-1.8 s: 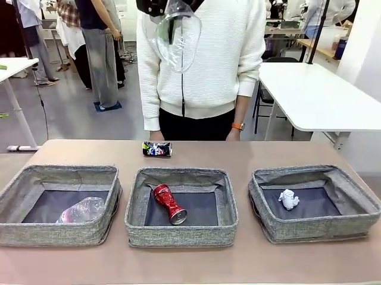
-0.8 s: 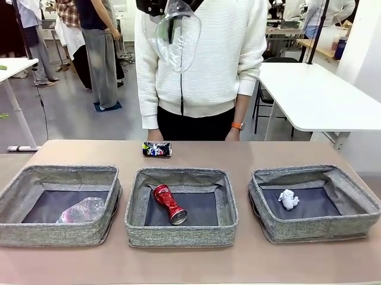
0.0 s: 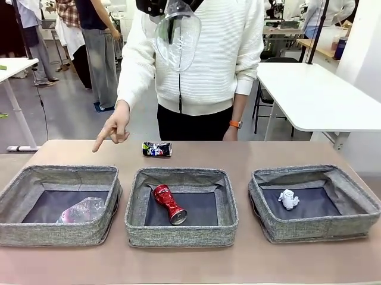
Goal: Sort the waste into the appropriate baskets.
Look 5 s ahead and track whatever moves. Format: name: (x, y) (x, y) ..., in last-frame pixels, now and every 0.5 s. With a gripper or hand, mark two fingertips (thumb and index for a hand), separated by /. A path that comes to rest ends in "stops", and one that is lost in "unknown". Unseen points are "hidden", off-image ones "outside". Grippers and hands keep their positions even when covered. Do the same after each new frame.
clear plastic cup: (173, 37) (173, 37) (85, 147) (69, 173) (59, 184) (55, 188) (54, 190) (52, 191) (49, 191) (46, 191) (45, 191)
hand on the left: (121, 141)/(93, 151) (121, 142)/(94, 154) (118, 143)/(91, 156) (117, 143)/(90, 156) (117, 142)/(90, 155) (118, 142)/(91, 155) (119, 142)/(92, 155) (121, 143)/(97, 155) (133, 144)/(117, 155) (144, 146)/(137, 154) (147, 146)/(144, 155)
hand on the right: (223, 144)/(226, 153) (222, 143)/(225, 152) (220, 144)/(223, 153) (220, 144)/(223, 153) (220, 144)/(223, 153) (220, 144)/(223, 153) (221, 143)/(223, 152) (220, 143)/(223, 152) (217, 142)/(220, 151) (214, 142)/(216, 150) (213, 141)/(215, 150)
robot's left gripper: (1, 68)/(4, 113) (1, 69)/(4, 113) outside outside stops
robot's right gripper: (166, 41)/(164, 41) (166, 41)/(164, 41) (74, 138)/(72, 138) (64, 173)/(62, 173) (53, 194)/(51, 194) (38, 165)/(36, 165) (55, 160)/(44, 164) (63, 159)/(42, 168) (75, 149)/(42, 162) (122, 145)/(87, 144) (190, 166)/(159, 159)

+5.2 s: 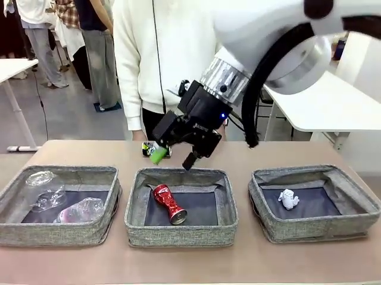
hand on the left: (146, 147)/(143, 155) (149, 147)/(145, 154) (158, 146)/(155, 154) (162, 145)/(158, 153) (164, 144)/(160, 152) (166, 137)/(160, 147) (167, 128)/(160, 141) (168, 120)/(160, 134) stops
hand on the right: (213, 141)/(215, 150) (215, 142)/(218, 151) (221, 143)/(224, 152) (223, 144)/(226, 153) (225, 143)/(228, 152) (225, 142)/(228, 151) stops
robot's left gripper: outside outside outside outside outside outside outside outside outside (37, 101)/(20, 141) (143, 124)/(117, 130)
robot's right gripper: (187, 168)/(157, 161) (224, 128)/(217, 92) (328, 109)/(348, 66) (327, 163)/(322, 128) (345, 148)/(348, 109) stops

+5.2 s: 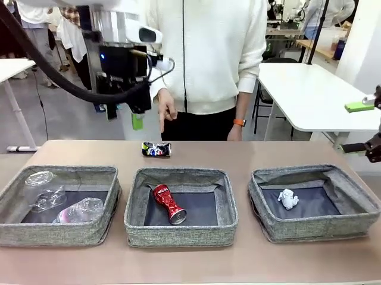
robot's left gripper: (139, 130)/(115, 123) (143, 98)/(120, 84) (148, 105)/(124, 93) (166, 123)/(159, 109) (156, 129)/(150, 114) (149, 142)/(151, 127) (152, 150)/(151, 137) (156, 154)/(153, 142) (156, 156)/(154, 146) (155, 156)/(154, 150) (155, 156)/(154, 151)

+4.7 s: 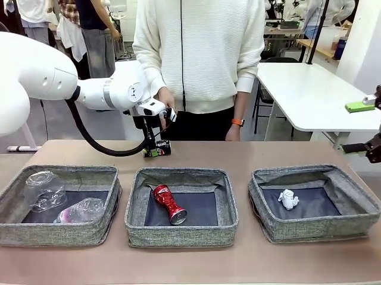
black Pepsi can: (157, 148) (155, 145) (129, 118) (130, 109) (133, 108) (135, 108) (140, 103) (156, 81) (173, 64) (190, 47) (191, 47)
hand on the left: (171, 119)/(164, 132) (170, 118)/(164, 130) (161, 137)/(157, 144) (151, 140)/(147, 147) (148, 140)/(145, 148) (150, 141)/(146, 148) (155, 142)/(151, 149) (157, 143)/(153, 150) stops
hand on the right: (225, 141)/(228, 150) (225, 141)/(228, 150) (221, 141)/(224, 150) (216, 140)/(219, 148) (215, 140)/(218, 148) (216, 140)/(219, 149) (219, 142)/(222, 151) (222, 143)/(225, 152) stops
robot's left gripper: (155, 154)/(155, 153) (154, 152)/(153, 148) (136, 125)/(139, 123) (122, 127)/(125, 124) (128, 123)/(129, 120) (128, 123)/(129, 120) (137, 115)/(135, 114) (170, 87)/(158, 90) (195, 64)/(178, 66) (200, 57)/(184, 59) (202, 57)/(186, 59)

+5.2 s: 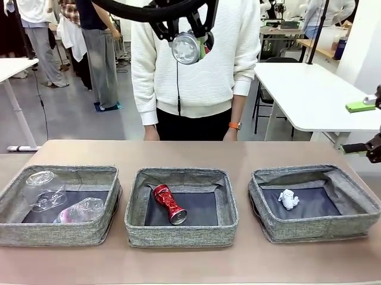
black Pepsi can: (192, 47) (192, 47) (192, 47) (192, 50) (185, 94) (179, 161) (185, 184) (186, 203) (188, 207) (189, 210) (189, 210)
hand on the left: (159, 143)/(155, 151) (160, 142)/(155, 150) (178, 128)/(177, 138) (182, 132)/(172, 148) (182, 132)/(171, 148) (182, 132)/(171, 148) (182, 132)/(171, 148) (176, 133)/(166, 149) (162, 138)/(155, 149) (148, 142)/(144, 150) (149, 145)/(145, 152)
hand on the right: (223, 144)/(226, 153) (223, 144)/(226, 153) (225, 145)/(228, 154) (226, 145)/(229, 154) (226, 145)/(229, 154) (226, 145)/(229, 154) (226, 145)/(229, 154) (224, 144)/(227, 153) (218, 143)/(221, 151) (213, 141)/(216, 150) (215, 141)/(218, 149)
robot's left gripper: (202, 57)/(185, 59) (202, 57)/(185, 60) (202, 58)/(185, 60) (202, 58)/(185, 60) (198, 97)/(182, 98) (187, 177)/(174, 179) (199, 168)/(173, 172) (201, 169)/(171, 173) (217, 150)/(187, 158) (102, 94)/(110, 121) outside/(23, 135)

